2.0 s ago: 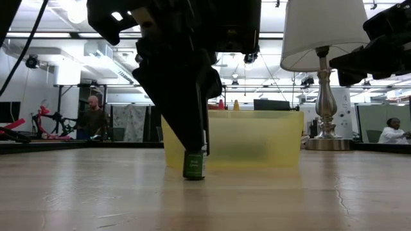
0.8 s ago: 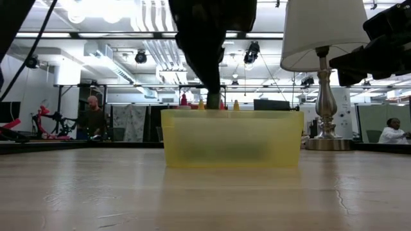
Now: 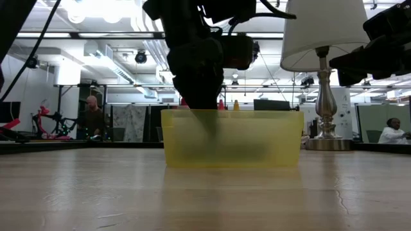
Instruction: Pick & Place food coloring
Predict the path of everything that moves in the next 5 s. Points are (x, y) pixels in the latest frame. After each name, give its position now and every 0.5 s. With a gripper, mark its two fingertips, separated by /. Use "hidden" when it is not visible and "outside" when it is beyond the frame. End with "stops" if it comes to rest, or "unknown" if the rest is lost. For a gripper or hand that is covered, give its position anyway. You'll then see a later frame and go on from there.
robot's left gripper: (218, 134)/(218, 134) (217, 145)/(217, 145) (223, 146)/(223, 146) (226, 145)/(227, 146) (227, 144)/(229, 144) (231, 123)/(233, 122) (247, 78)/(250, 73) (241, 53)/(244, 46) (211, 43)/(211, 42) (195, 27)/(195, 27) (200, 21)/(200, 21)

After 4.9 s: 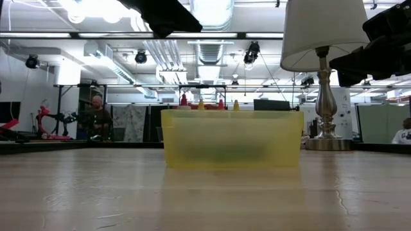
robot's left gripper: (200, 21)/(200, 21) outside (153, 29)/(153, 29) (117, 49)/(117, 49) (103, 59)/(103, 59) (95, 54)/(95, 54) (93, 51)/(93, 51) stops

